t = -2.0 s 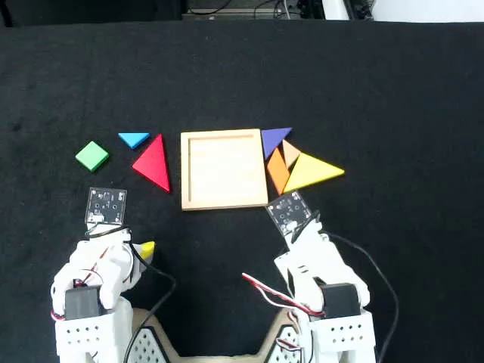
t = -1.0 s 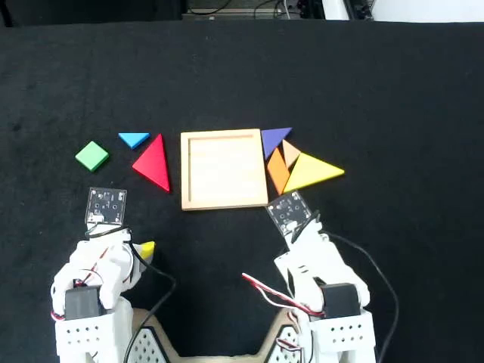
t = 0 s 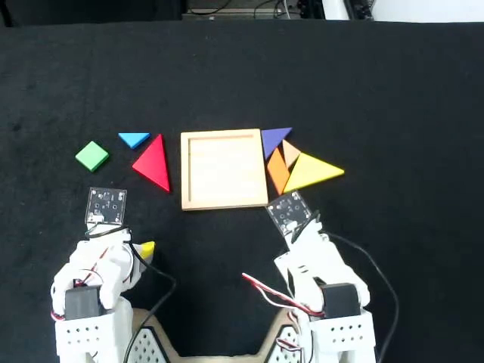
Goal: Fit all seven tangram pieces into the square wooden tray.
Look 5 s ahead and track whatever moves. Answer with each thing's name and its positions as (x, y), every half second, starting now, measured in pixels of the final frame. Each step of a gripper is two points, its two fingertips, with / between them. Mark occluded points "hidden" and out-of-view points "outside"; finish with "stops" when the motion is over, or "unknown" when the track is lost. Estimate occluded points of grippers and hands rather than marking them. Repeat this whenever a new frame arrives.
left gripper: (106, 246)/(154, 243) (106, 246)/(154, 243) (106, 246)/(154, 243) (106, 246)/(155, 243) (106, 240)/(154, 236) (101, 232)/(148, 225) (96, 221)/(146, 209) (95, 204)/(149, 191) (109, 176)/(160, 169) (106, 174)/(154, 158) (105, 174)/(151, 156)
right gripper: (299, 246)/(307, 242) (299, 246)/(307, 242) (299, 246)/(307, 242) (299, 246)/(307, 242) (302, 242)/(309, 239) (305, 236)/(313, 233) (315, 220)/(324, 216) (324, 194)/(334, 190) (312, 156)/(324, 151) (310, 158)/(324, 151) (308, 160)/(324, 152)

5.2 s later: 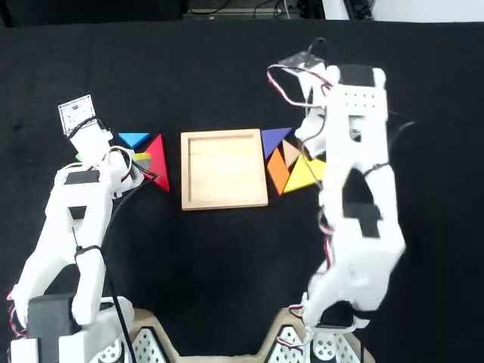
large yellow triangle: (310, 172) (318, 174) (327, 176) (335, 181) (337, 185) (337, 184) (338, 178) (338, 168) (337, 162) (336, 165) (336, 167)
right gripper: (307, 160)/(324, 151) (316, 163)/(334, 155) (326, 167)/(344, 159) (337, 169)/(356, 158) (343, 183)/(359, 163) (343, 197)/(355, 169) (341, 190)/(354, 163) (341, 181)/(350, 155) (339, 177)/(346, 150) (337, 178)/(343, 151) (335, 179)/(341, 152)

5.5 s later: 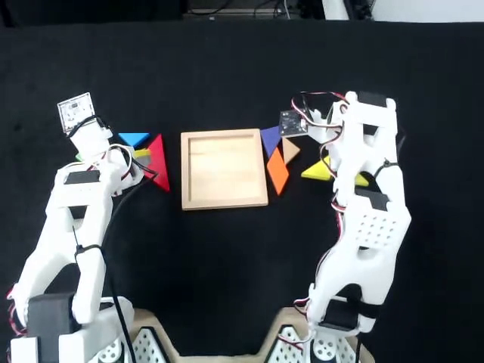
large yellow triangle: (335, 170) (327, 171) (315, 178) (306, 187) hidden hidden hidden (310, 175) (311, 167) (312, 157) (241, 165)
left gripper: (104, 171)/(150, 152) (104, 171)/(150, 152) (101, 171)/(148, 151) (98, 170)/(144, 150) (98, 170)/(144, 150) (98, 170)/(144, 150) (98, 170)/(144, 150) (98, 170)/(144, 150) (98, 170)/(144, 150) (98, 170)/(144, 150) (95, 172)/(139, 150)
right gripper: (334, 180)/(339, 153) (322, 181)/(329, 154) (309, 187)/(319, 161) (302, 197)/(314, 173) (303, 199)/(318, 176) (300, 193)/(319, 172) (298, 190)/(320, 169) (297, 187)/(320, 167) (299, 179)/(322, 159) (303, 169)/(324, 150) (244, 181)/(241, 151)

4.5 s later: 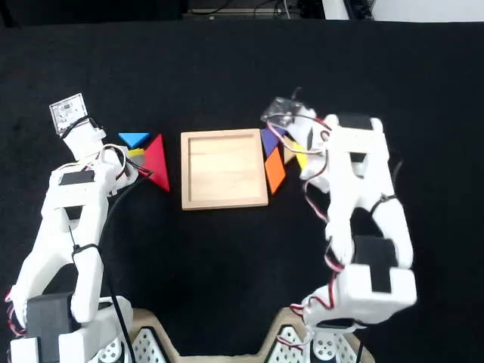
large yellow triangle: (312, 157) (241, 165) (217, 169) (214, 169) (214, 169) (212, 168) (210, 165) (208, 163) (215, 169) (214, 170) (207, 170)
right gripper: (303, 169)/(324, 150) (244, 181)/(241, 151) (223, 186)/(217, 157) (222, 188)/(213, 154) (236, 180)/(227, 148) (237, 179)/(228, 148) (234, 181)/(226, 149) (231, 182)/(223, 150) (248, 189)/(242, 158) (239, 176)/(236, 149) (220, 163)/(219, 139)

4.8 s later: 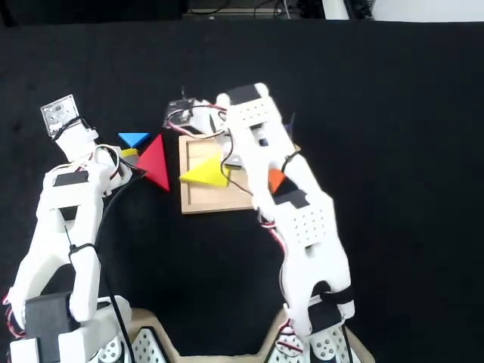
large yellow triangle: (211, 170) (201, 169) (201, 170) (203, 172) (208, 174) (203, 174) (198, 173) stops
left gripper: (94, 172)/(138, 150) (94, 172)/(138, 150) (89, 173)/(131, 150) (81, 176)/(121, 149) (81, 176)/(121, 149) (81, 176)/(121, 149) (88, 179)/(127, 149) (104, 185)/(143, 150) (121, 191)/(159, 150) (122, 179)/(169, 154) (123, 170)/(172, 152)
right gripper: (229, 166)/(228, 141) (206, 160)/(207, 137) (188, 173)/(186, 151) (188, 177)/(188, 157) (215, 159)/(220, 143) (203, 154)/(210, 139) (207, 160)/(215, 146) (248, 176)/(260, 165) (289, 193)/(304, 183) (296, 199)/(312, 189) (295, 199)/(310, 189)

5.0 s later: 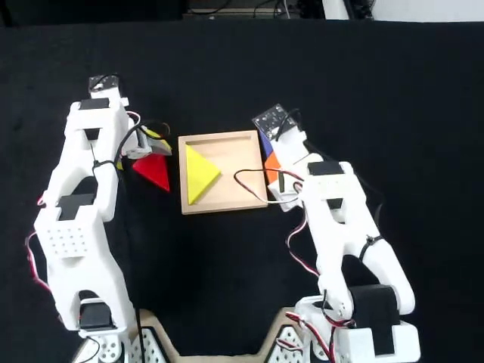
large red triangle: (154, 164) (154, 166) (152, 168) (152, 170) (152, 170) (153, 170) (147, 175) (150, 162) (198, 172) (226, 184) (231, 185)
left gripper: (123, 170)/(172, 152) (130, 169)/(169, 157) (130, 174)/(169, 160) (131, 177)/(170, 162) (132, 178)/(173, 161) (132, 179)/(170, 162) (127, 186)/(163, 168) (133, 166)/(168, 162) (191, 160)/(200, 184) (224, 166)/(225, 196) (230, 167)/(230, 197)
right gripper: (295, 199)/(310, 189) (295, 199)/(310, 189) (295, 199)/(310, 189) (295, 199)/(310, 189) (295, 200)/(310, 190) (295, 200)/(310, 191) (303, 197)/(319, 189) (325, 191)/(342, 186) (355, 189)/(373, 189) (363, 190)/(381, 191) (364, 190)/(382, 191)

